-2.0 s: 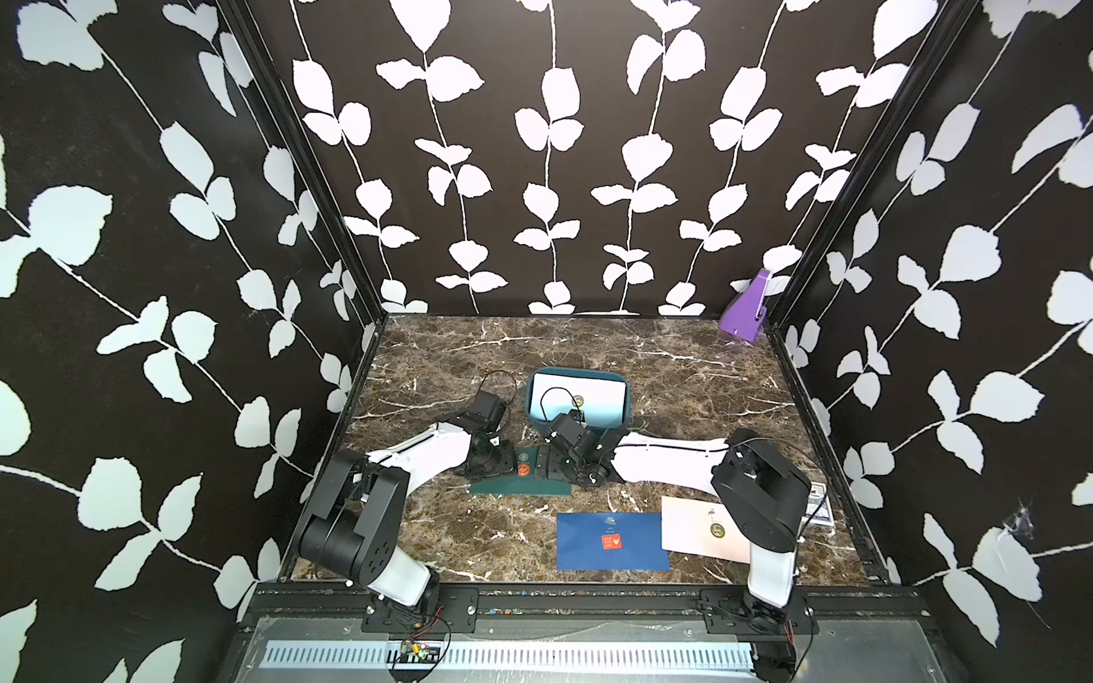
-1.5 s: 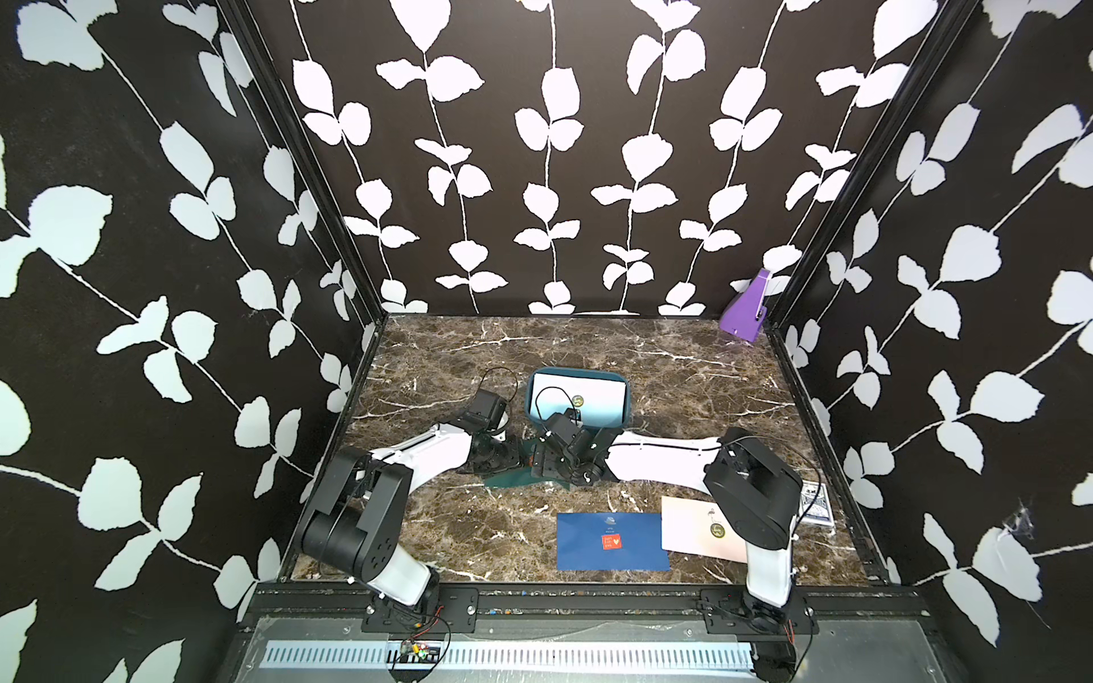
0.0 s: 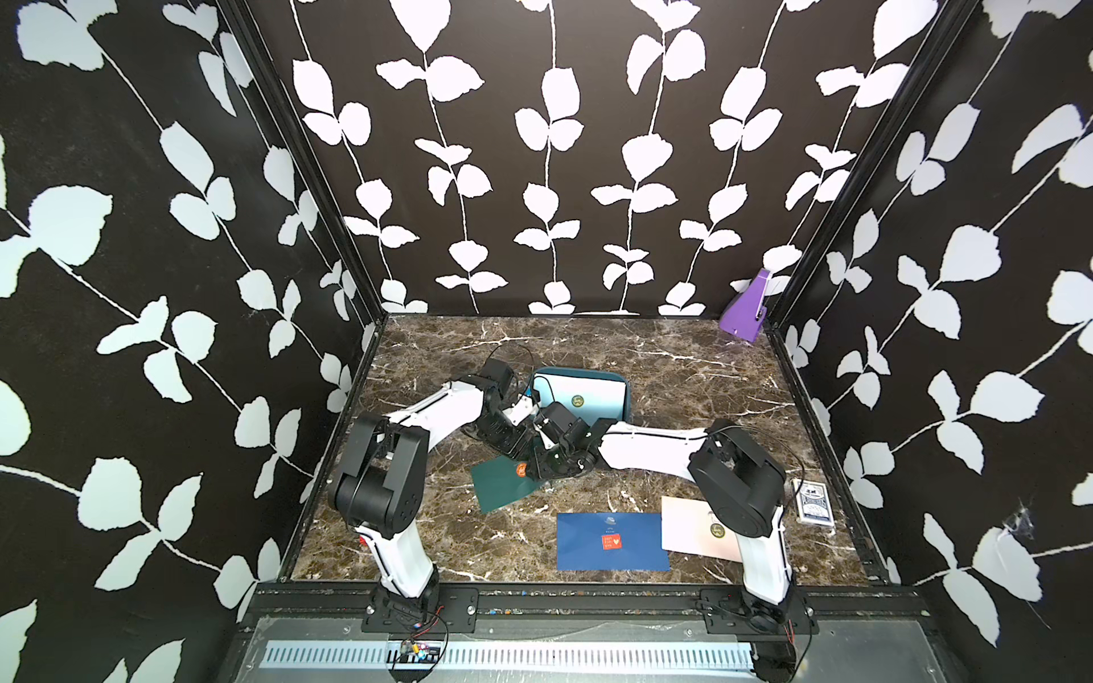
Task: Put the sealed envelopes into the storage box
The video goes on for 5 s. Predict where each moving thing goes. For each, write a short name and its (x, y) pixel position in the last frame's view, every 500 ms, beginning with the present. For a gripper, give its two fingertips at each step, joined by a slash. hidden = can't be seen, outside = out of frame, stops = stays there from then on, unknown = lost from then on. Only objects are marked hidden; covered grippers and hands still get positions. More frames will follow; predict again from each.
dark green envelope: (517, 475) (516, 476) (515, 478) (517, 481) (522, 482) (525, 479) (530, 448) (539, 411) (552, 402) (555, 413) (556, 412)
teal storage box: (579, 401) (579, 401) (579, 401) (579, 401) (579, 401) (578, 401) (577, 402) (574, 406) (570, 417) (567, 426) (563, 431)
light blue envelope: (577, 400) (577, 400) (577, 400) (577, 400) (577, 400) (577, 400) (577, 401) (574, 405) (570, 417) (566, 426) (563, 431)
robot's left gripper: (513, 448)/(529, 458) (505, 444)/(522, 453) (512, 450)/(527, 456) (518, 457)/(524, 459) (519, 461)/(519, 461) (519, 455)/(519, 455) (527, 430)/(527, 430) (532, 386)/(532, 386) (556, 383)/(556, 383) (562, 390)/(562, 390) (562, 394)/(562, 394)
robot's right gripper: (527, 474)/(545, 471) (526, 476)/(543, 473) (525, 477)/(541, 474) (527, 475)/(543, 473) (528, 472)/(553, 467) (572, 446)/(603, 443) (624, 418)/(640, 422) (623, 417)/(631, 419) (623, 418)/(625, 418) (619, 425)/(621, 425) (615, 429)/(617, 429)

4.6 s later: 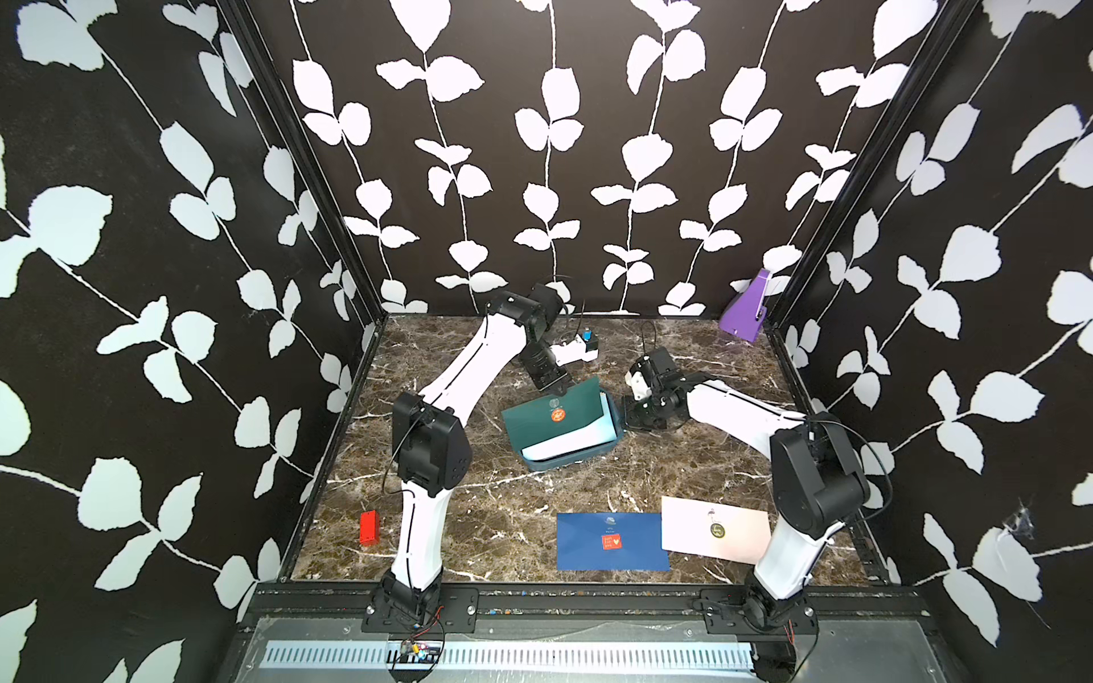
robot's left gripper: (562, 393)/(562, 393) (564, 389)/(565, 389) (567, 400)/(567, 400) (561, 384)/(570, 396) (528, 394)/(548, 400) (540, 498)/(565, 500) (549, 529)/(574, 530) (553, 531)/(578, 533) (548, 499)/(570, 503) (536, 491)/(558, 496) (556, 515)/(577, 524)
robot's right gripper: (619, 425)/(621, 426) (614, 430)/(615, 430) (612, 428)/(614, 429) (611, 416)/(612, 417) (605, 405)/(625, 414) (639, 401)/(677, 414) (651, 422)/(689, 434) (651, 425)/(690, 436) (646, 422)/(684, 433) (633, 435)/(672, 442) (662, 436)/(704, 450)

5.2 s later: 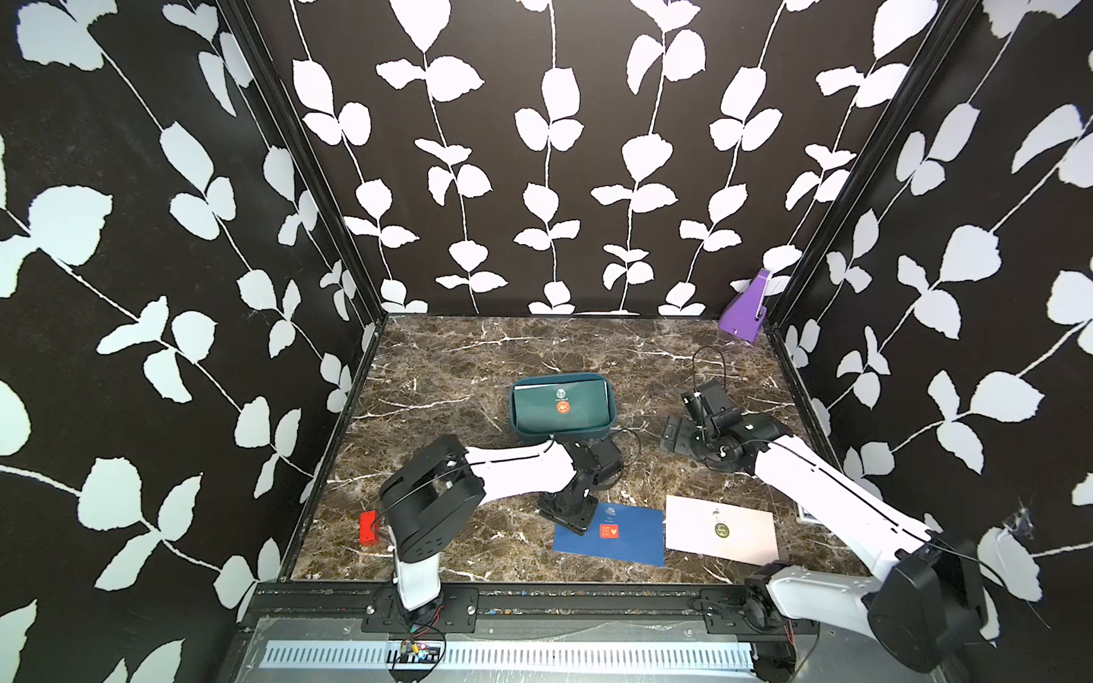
dark blue envelope: (610, 531) (604, 528) (598, 526) (592, 521) (583, 511) (576, 500) (574, 496) (572, 491) (574, 495) stops
robot's left gripper: (556, 518)/(576, 529) (545, 512)/(565, 521) (527, 502)/(548, 508) (521, 473)/(545, 476) (499, 474)/(524, 475) (512, 492)/(537, 492) (523, 503)/(546, 503) (526, 503)/(547, 503) (513, 508)/(539, 508) (505, 498)/(548, 496) (524, 497)/(565, 495)
robot's right gripper: (668, 437)/(711, 452) (645, 449)/(687, 457) (604, 486)/(647, 490) (589, 523)/(625, 524) (569, 509)/(602, 508) (582, 488)/(624, 487) (582, 496)/(622, 500) (574, 486)/(613, 494) (567, 480)/(603, 490) (586, 481)/(624, 491) (595, 487)/(633, 495)

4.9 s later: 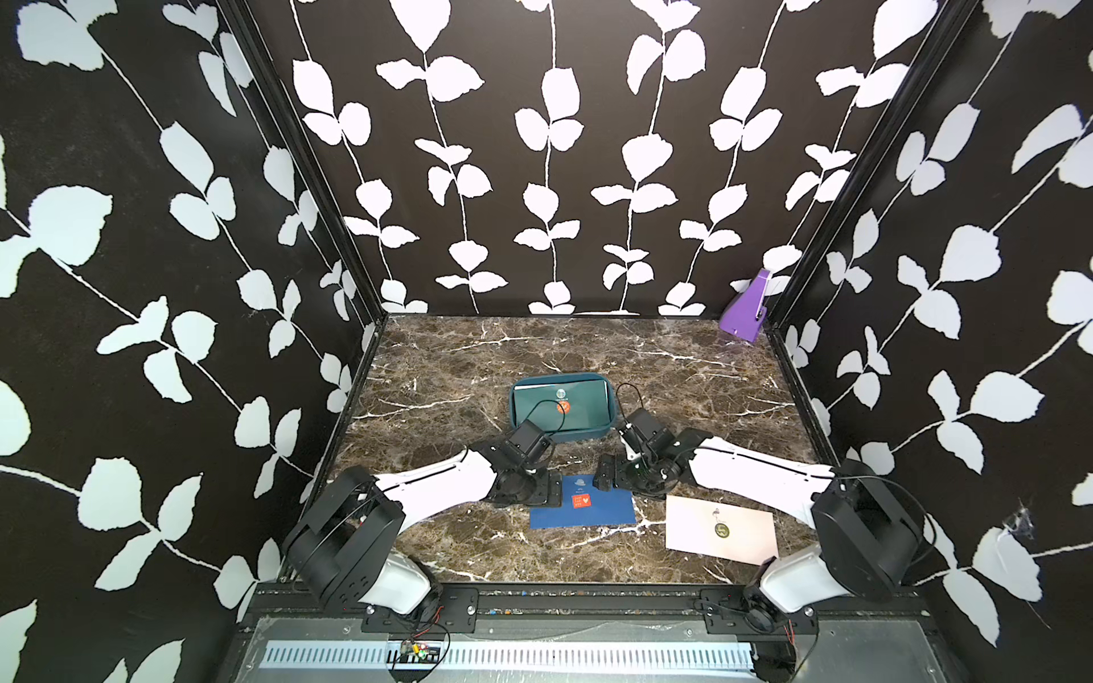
dark blue envelope: (581, 500) (580, 492) (574, 488) (565, 488) (562, 499) (563, 505) (564, 508) (571, 508) (585, 500) (589, 477) (585, 464)
robot's left gripper: (519, 499)/(560, 498) (538, 490)/(576, 490) (533, 489)/(571, 492) (527, 489)/(557, 499) (530, 494)/(557, 510) (530, 495)/(557, 510) (528, 493)/(557, 507) (514, 448)/(553, 457) (488, 426)/(519, 425) (502, 421)/(513, 420) (514, 433)/(516, 433)
robot's right gripper: (596, 484)/(634, 491) (583, 487)/(621, 495) (574, 481)/(608, 489) (578, 485)/(607, 486) (569, 473)/(587, 463) (555, 481)/(563, 475) (563, 476)/(563, 476) (574, 484)/(574, 484) (585, 472)/(585, 471) (590, 453)/(591, 453) (596, 410)/(596, 410)

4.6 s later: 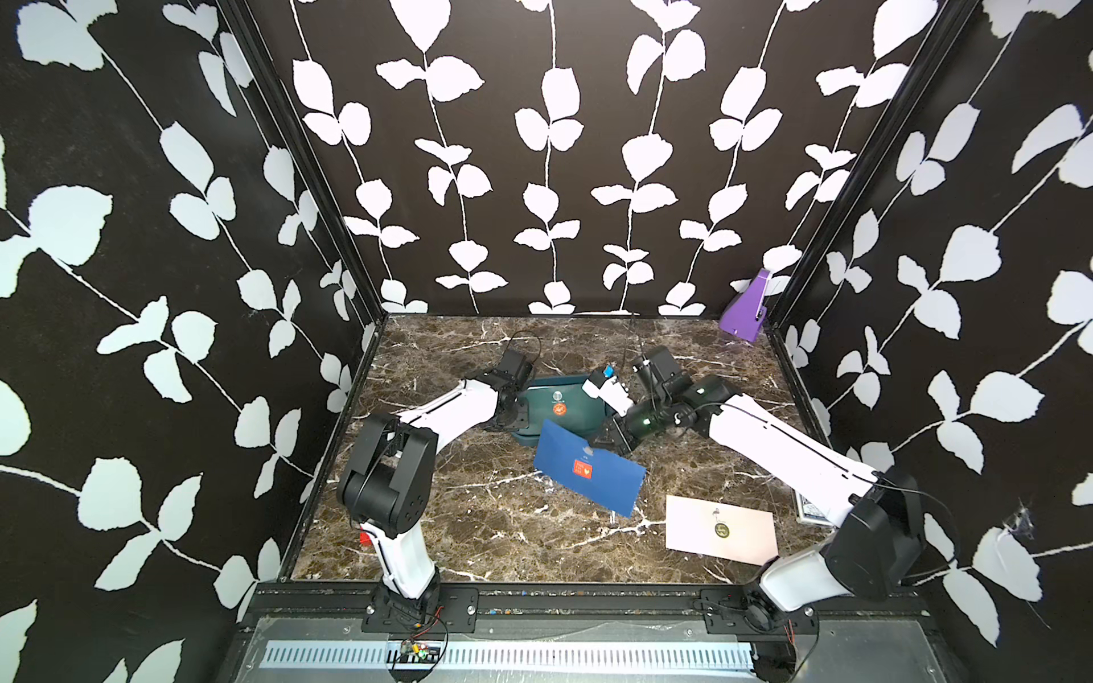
dark blue envelope: (587, 468) (584, 463) (580, 458) (575, 450) (565, 430) (558, 418) stops
pale pink envelope: (721, 531) (721, 531) (721, 531) (721, 531) (721, 531) (721, 531) (714, 530) (681, 520) (635, 505) stops
teal storage box: (560, 410) (566, 426) (572, 443) (575, 452) (565, 432) (558, 420) stops
robot's left gripper: (504, 422)/(510, 422) (516, 437)/(519, 438) (522, 446)/(525, 446) (521, 445)/(524, 445) (504, 433)/(507, 433) (490, 401)/(508, 399) (522, 472)/(544, 476) (533, 493)/(556, 495) (525, 489)/(552, 489) (563, 499)/(589, 500) (579, 496)/(606, 495)
robot's right gripper: (590, 444)/(590, 444) (594, 409)/(594, 409) (580, 416)/(581, 416) (578, 430)/(581, 428) (600, 397)/(629, 395) (662, 457)/(705, 466) (657, 517)/(700, 522) (587, 506)/(625, 508) (595, 478)/(635, 485) (652, 503)/(695, 513) (648, 504)/(689, 516)

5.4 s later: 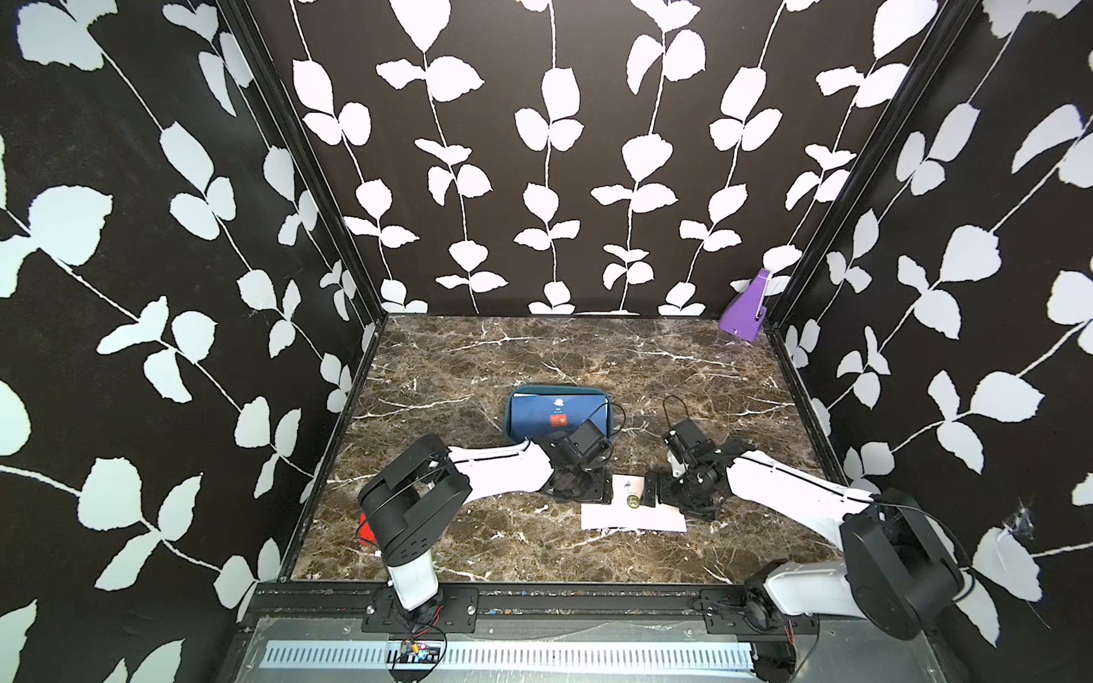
dark blue envelope: (558, 418) (558, 418) (558, 418) (558, 418) (558, 418) (558, 418) (558, 418) (559, 420) (572, 446) stops
pale pink envelope: (634, 502) (619, 503) (605, 503) (591, 515) (590, 526) (579, 530) (586, 517) (595, 480) (579, 432) (573, 439) (572, 447)
teal storage box: (558, 420) (558, 420) (558, 420) (558, 420) (558, 420) (558, 420) (558, 420) (559, 422) (572, 446) stops
robot's left gripper: (580, 496)/(611, 496) (581, 496)/(617, 497) (561, 501)/(599, 506) (549, 509)/(576, 523) (557, 509)/(582, 525) (546, 508)/(573, 522) (496, 432)/(528, 433) (495, 435)/(510, 434) (514, 435)/(518, 436) stops
robot's right gripper: (641, 504)/(682, 515) (636, 505)/(676, 514) (605, 499)/(633, 508) (609, 496)/(635, 500) (583, 495)/(593, 494) (582, 501)/(583, 501) (588, 490)/(588, 490) (595, 453)/(595, 453) (578, 410)/(578, 409) (569, 407)/(569, 406) (576, 427)/(576, 427)

